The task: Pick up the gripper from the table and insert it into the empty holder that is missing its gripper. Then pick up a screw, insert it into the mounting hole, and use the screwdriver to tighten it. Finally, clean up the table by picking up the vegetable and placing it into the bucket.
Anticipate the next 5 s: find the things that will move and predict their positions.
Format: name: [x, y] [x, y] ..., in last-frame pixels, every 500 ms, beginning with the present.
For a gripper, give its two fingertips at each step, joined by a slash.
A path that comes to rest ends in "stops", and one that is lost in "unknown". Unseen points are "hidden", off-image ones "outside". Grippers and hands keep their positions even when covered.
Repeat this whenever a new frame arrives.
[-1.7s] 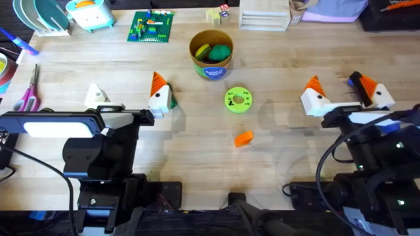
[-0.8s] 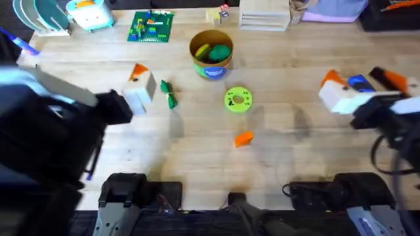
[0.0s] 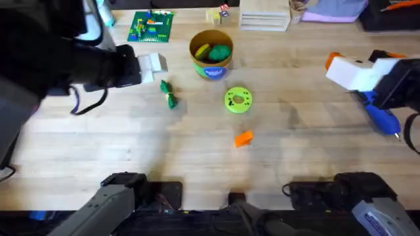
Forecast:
left gripper: [110, 41]/[157, 57] [127, 43]/[175, 59] [143, 45]/[192, 61] [159, 48]/[210, 64] [175, 48]/[229, 62] [188, 52]/[246, 74] [191, 78]/[247, 112] [182, 93]/[234, 124] stops
right gripper: [330, 54]/[374, 53] [330, 54]/[374, 54] [331, 55]/[373, 54] [331, 55]/[373, 55] [331, 55]/[373, 55] [331, 55]/[373, 55] [331, 55]/[373, 55] [331, 55]/[373, 55] [331, 55]/[373, 55] [331, 53]/[374, 53] [297, 97]/[326, 87]

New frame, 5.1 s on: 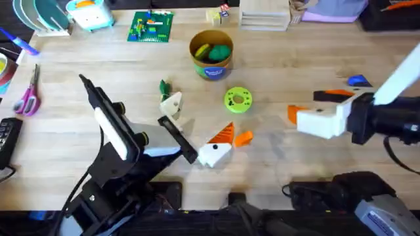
orange gripper finger piece: [243, 139] [243, 139] [243, 139] [243, 139] [243, 139] [243, 139] [243, 139] [244, 133] [244, 114] [244, 95] [224, 95]
right gripper: [289, 108]/[314, 96] [279, 123]/[295, 101] [269, 138]/[276, 107] [259, 153]/[257, 112] [253, 158]/[248, 120] [249, 160]/[243, 126] [247, 152]/[242, 131] [244, 135]/[243, 129] [243, 113]/[244, 112] [242, 91]/[245, 95] [222, 90]/[225, 96]

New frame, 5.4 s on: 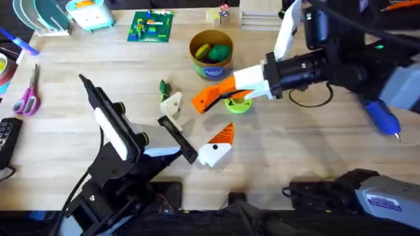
orange gripper finger piece: [205, 100] [196, 98] [191, 97] [186, 96] [182, 98] [179, 101] [179, 101] [181, 101] [183, 102] [188, 104] [189, 104]
left gripper: [180, 92]/[232, 122] [180, 92]/[232, 122] [176, 91]/[229, 118] [172, 90]/[226, 114] [171, 90]/[225, 112] [171, 90]/[226, 113] [172, 90]/[226, 114] [174, 91]/[227, 115] [175, 91]/[229, 117] [180, 92]/[232, 122] [181, 92]/[233, 123]
right gripper: [202, 94]/[206, 102] [196, 91]/[200, 100] [190, 90]/[195, 99] [184, 88]/[190, 98] [181, 91]/[186, 100] [180, 94]/[184, 103] [179, 94]/[183, 102] [180, 93]/[184, 103] [181, 93]/[186, 104] [181, 92]/[188, 107] [182, 92]/[189, 106]

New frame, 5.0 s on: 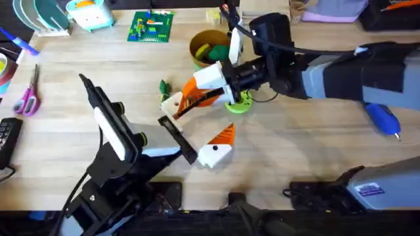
round lime green screw holder: [238, 100] [238, 100] [238, 100] [238, 100] [238, 100] [238, 100] [238, 100] [237, 100] [242, 98] [252, 94] [253, 94]
left gripper: [181, 92]/[233, 123] [204, 97]/[236, 127] [210, 98]/[236, 127] stops
right gripper: [182, 92]/[189, 106] [182, 92]/[193, 107] [202, 71]/[211, 87] [231, 65]/[237, 76] [242, 87]/[251, 88] [228, 101]/[244, 96] [227, 104]/[242, 96] [228, 104]/[237, 99] [234, 101]/[238, 98] [244, 97]/[248, 94] [241, 96]/[245, 93]

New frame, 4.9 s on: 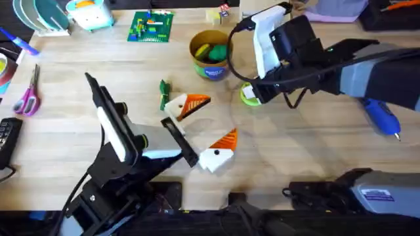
right gripper: [245, 97]/[249, 94] [224, 90]/[228, 88] [202, 84]/[206, 81] [187, 89]/[191, 87] [178, 103]/[182, 100] [178, 105]/[182, 103] stops

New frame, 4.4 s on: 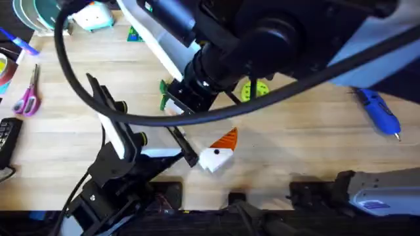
orange gripper finger piece: hidden hidden hidden hidden hidden hidden hidden [194, 106] [196, 108] [200, 112] [209, 119]
small black screw: hidden hidden hidden hidden hidden hidden hidden [181, 106] [183, 108] [186, 112] [193, 121]
left gripper: [210, 98]/[236, 127] [210, 98]/[236, 127] [210, 98]/[236, 127] [210, 98]/[236, 127] [210, 99]/[237, 127] [211, 99]/[237, 127] [211, 99]/[237, 128] [211, 99]/[237, 129] [212, 102]/[235, 126] [216, 106]/[230, 121] [223, 112]/[224, 113]
right gripper: [178, 107]/[182, 104] [178, 107]/[182, 104] [178, 107]/[182, 104] [178, 107]/[183, 104] [178, 108]/[184, 104] [177, 109]/[185, 103] [174, 112]/[194, 93] [191, 107]/[228, 66] [236, 117]/[271, 67] [288, 134]/[315, 89] [333, 120]/[370, 92]

